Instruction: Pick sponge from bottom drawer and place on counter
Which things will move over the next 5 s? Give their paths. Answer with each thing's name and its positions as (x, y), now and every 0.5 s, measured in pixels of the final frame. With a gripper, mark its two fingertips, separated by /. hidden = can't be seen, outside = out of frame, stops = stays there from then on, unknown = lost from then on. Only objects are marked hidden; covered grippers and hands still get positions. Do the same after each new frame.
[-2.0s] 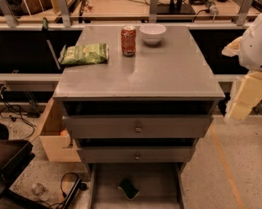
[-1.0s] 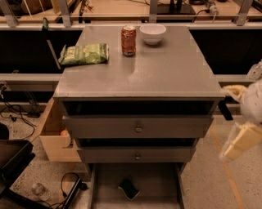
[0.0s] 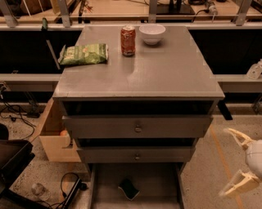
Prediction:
white gripper with cream fingers: (224, 130)/(220, 194) (221, 131)/(215, 194) (197, 143)/(188, 201) (173, 156)/(161, 207) (159, 160)/(146, 204) (157, 164)/(144, 205) (154, 167)/(140, 205) (149, 169)/(137, 206) (145, 171)/(134, 207) (143, 172)/(132, 206) (141, 173)/(131, 206)

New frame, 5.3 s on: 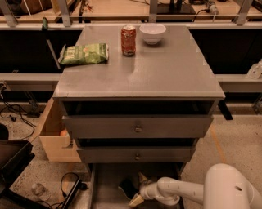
green and yellow sponge: (129, 189) (128, 189) (128, 189) (127, 190) (127, 190) (128, 190) (136, 189) (150, 185) (166, 179) (183, 176) (188, 174)
white gripper with cream fingers: (139, 173)/(129, 205) (136, 177)/(128, 204) (134, 180)/(126, 202) (131, 183)/(125, 201) (131, 184)/(126, 200) (132, 184)/(127, 200) (140, 182)/(135, 199) (154, 178)/(150, 197) (171, 173)/(167, 193) (188, 169)/(184, 191) (193, 167)/(188, 190)

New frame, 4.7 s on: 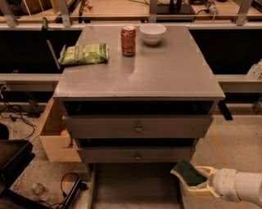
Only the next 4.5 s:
green and yellow sponge: (189, 175) (197, 170) (224, 158) (248, 126) (241, 103) (217, 84) (194, 64) (184, 63) (180, 63) (179, 64)
white gripper with cream fingers: (194, 168)/(189, 191) (202, 164)/(197, 187) (230, 153)/(223, 176) outside outside outside (202, 60)/(197, 77) (192, 59)/(187, 75) (188, 59)/(183, 76) (187, 60)/(182, 76)

